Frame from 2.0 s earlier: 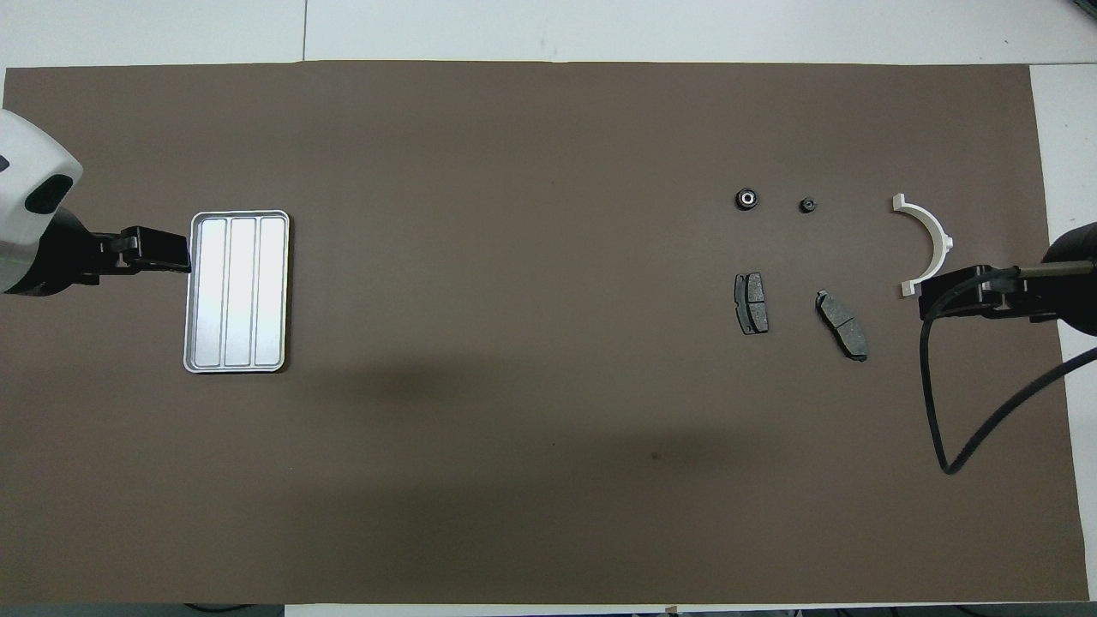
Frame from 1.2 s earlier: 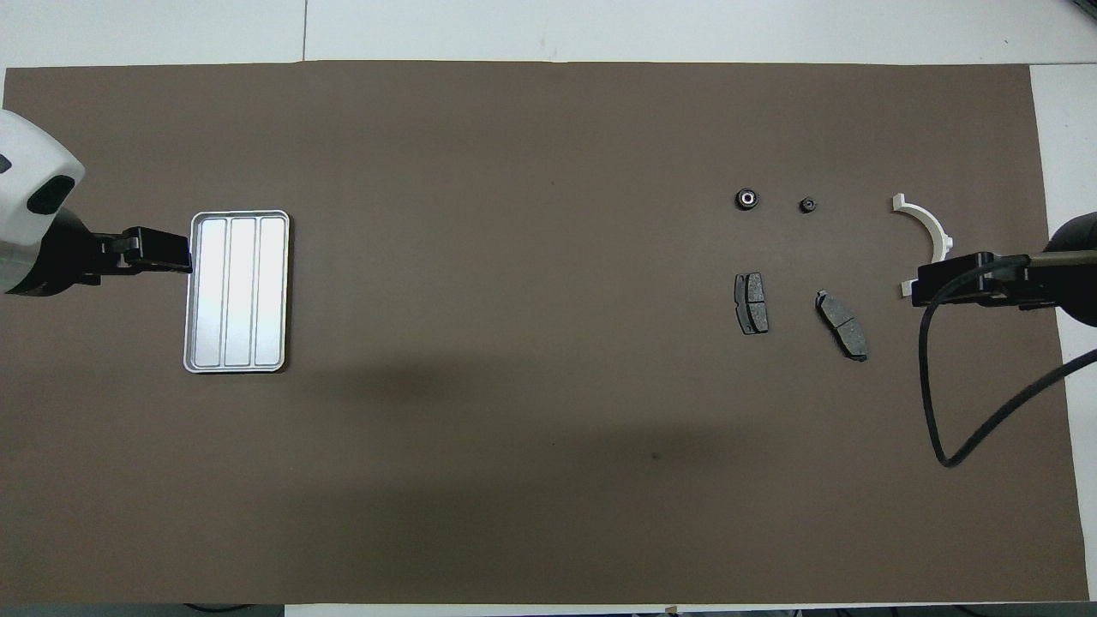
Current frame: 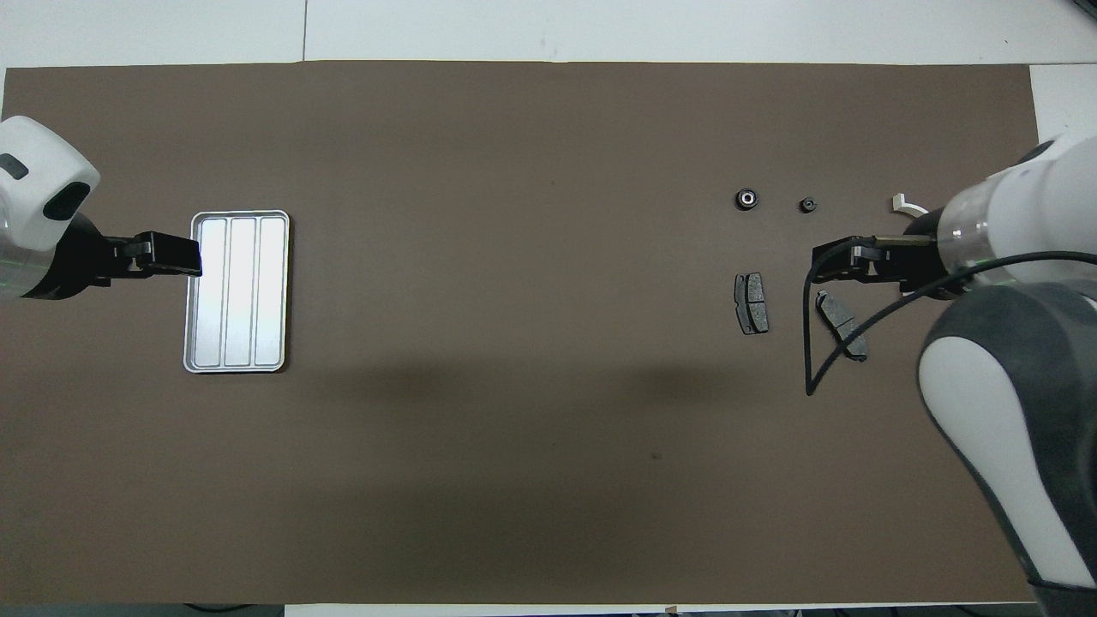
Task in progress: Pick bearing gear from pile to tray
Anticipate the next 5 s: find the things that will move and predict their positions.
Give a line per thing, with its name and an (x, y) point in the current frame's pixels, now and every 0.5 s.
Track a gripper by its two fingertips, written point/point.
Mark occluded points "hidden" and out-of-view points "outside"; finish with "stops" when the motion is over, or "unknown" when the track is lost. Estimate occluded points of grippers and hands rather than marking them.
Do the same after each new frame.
robot's right gripper: (899, 281)/(819, 273) (799, 252)/(736, 236) (777, 224)/(721, 204) (779, 218)/(724, 199) (782, 208)/(732, 190) (775, 209)/(727, 190) (757, 201)/(738, 192) (777, 213)/(756, 206) (703, 258)/(676, 246) (535, 321)/(513, 303) (510, 327)/(492, 312)

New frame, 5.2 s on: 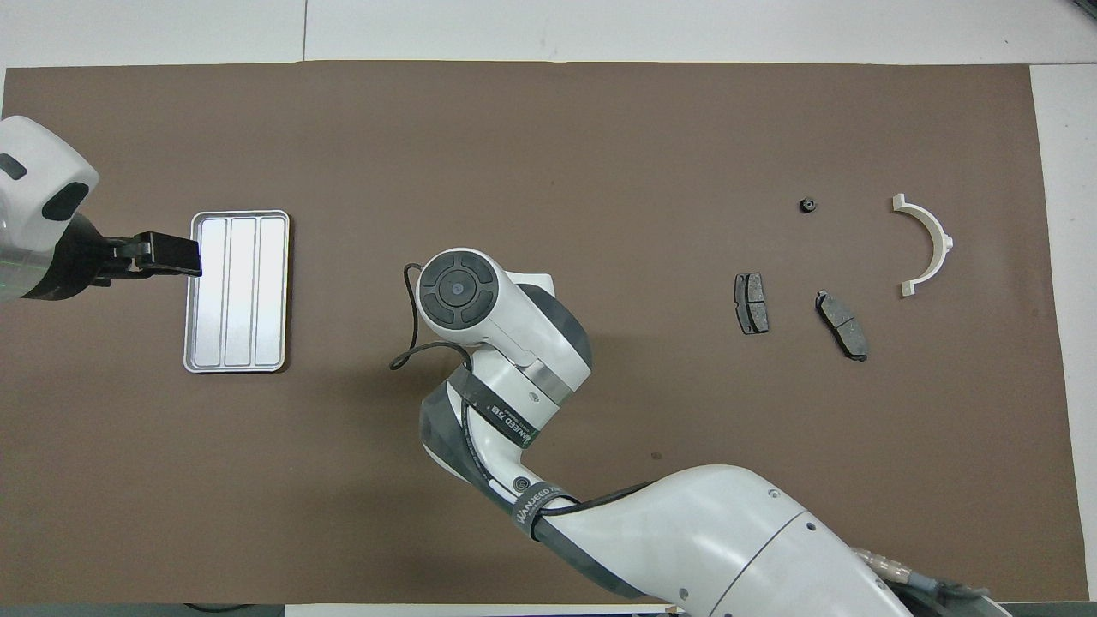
larger black bearing gear: hidden hidden (490, 320) (490, 320) hidden hidden hidden hidden (231, 278) (230, 313) (236, 327)
robot's left gripper: (189, 264)/(102, 274) (198, 273)/(111, 282) (224, 277)/(136, 284) (474, 325)/(400, 334) (527, 314)/(466, 323) (513, 317)/(455, 326) (510, 317)/(463, 325) (483, 298)/(461, 302) (248, 283)/(221, 283) (231, 316)/(208, 314) (237, 332)/(215, 330)
robot's right gripper: (501, 328)/(484, 314) (502, 324)/(485, 310) (589, 284)/(540, 246) (813, 212)/(750, 189) (842, 219)/(785, 198) (840, 216)/(789, 196) (824, 210)/(790, 197) (813, 206)/(799, 200) (819, 220)/(803, 215) (697, 263)/(679, 255) (534, 318)/(520, 306)

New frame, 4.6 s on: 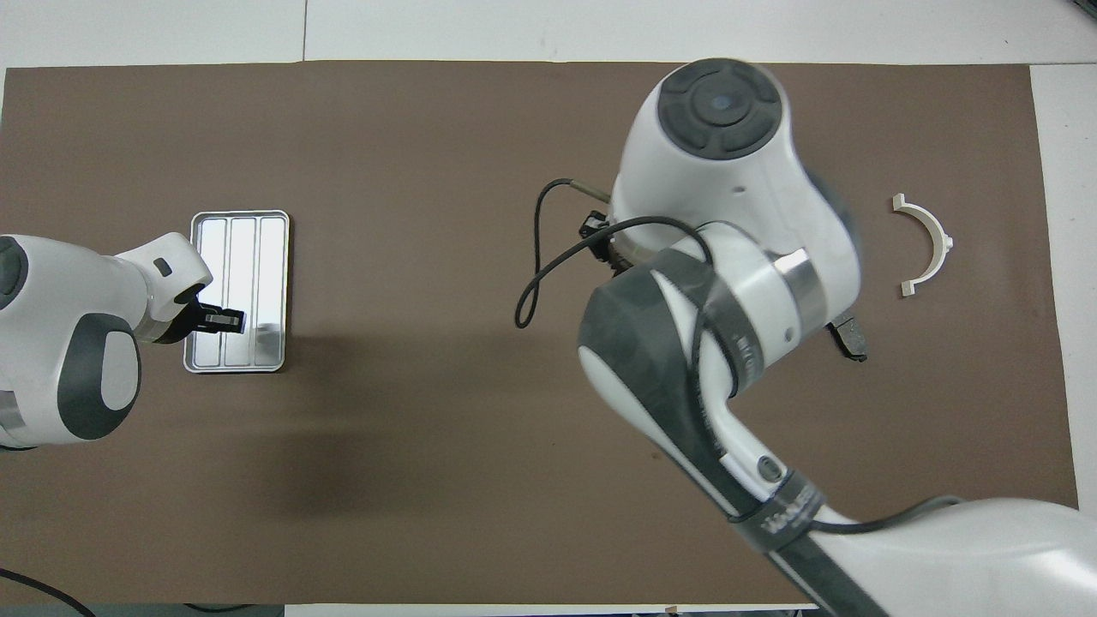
robot's left gripper: (235, 320)/(212, 318) (237, 334)/(215, 332) (246, 335)/(225, 332) (257, 335)/(213, 329) (242, 298)/(174, 292) (422, 287)/(356, 302) (525, 313)/(467, 333) (536, 302)/(485, 319) (530, 303)/(479, 320) (524, 306)/(488, 318) (483, 286)/(468, 290)
robot's right gripper: (649, 279)/(632, 270) (529, 321)/(516, 310) (515, 321)/(505, 311) (517, 314)/(507, 304) (527, 317)/(504, 294) (593, 262)/(548, 217) (708, 204)/(643, 179) (751, 193)/(682, 179) (855, 190)/(778, 192) (1007, 255)/(913, 263) (1013, 312)/(916, 317)

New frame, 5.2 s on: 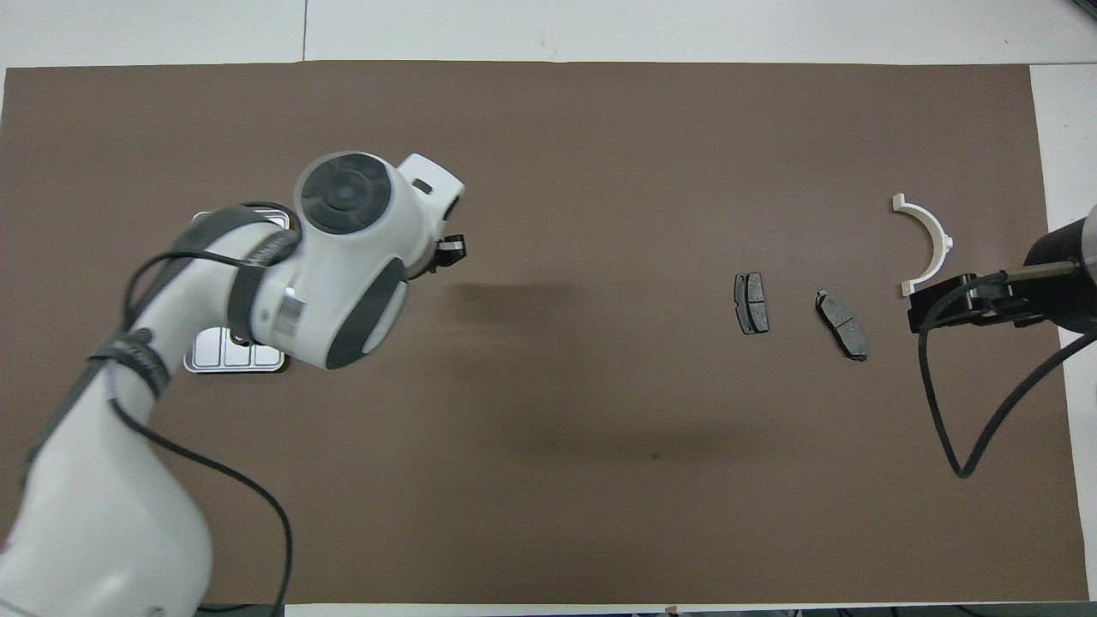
smaller black bearing gear: hidden (230, 247) (233, 260) (242, 268) (247, 276) stops
robot's left gripper: (428, 263)/(412, 266) (196, 256)/(178, 255) (237, 265)/(221, 263) (244, 269)/(229, 268) (249, 276)/(235, 275) (256, 276)/(228, 273) (255, 258)/(193, 252) (188, 275)/(110, 276) (144, 325)/(45, 331) (135, 302)/(33, 308) (144, 303)/(45, 309)
robot's right gripper: (1014, 315)/(917, 320) (1015, 316)/(918, 321) (1031, 305)/(933, 308) (1025, 303)/(928, 306) (1033, 301)/(933, 305) stops

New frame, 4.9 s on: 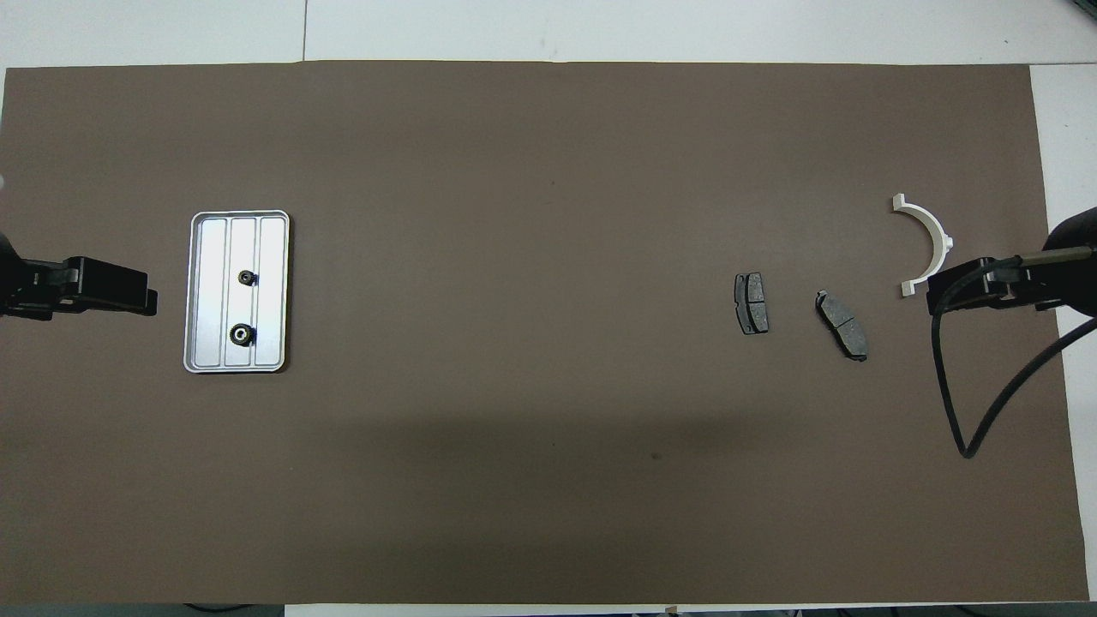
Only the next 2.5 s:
robot's left gripper: (144, 301)/(44, 307) (141, 309)/(42, 316) (137, 306)/(37, 310) (142, 299)/(43, 300) (149, 285)/(50, 284) (159, 284)/(62, 284)

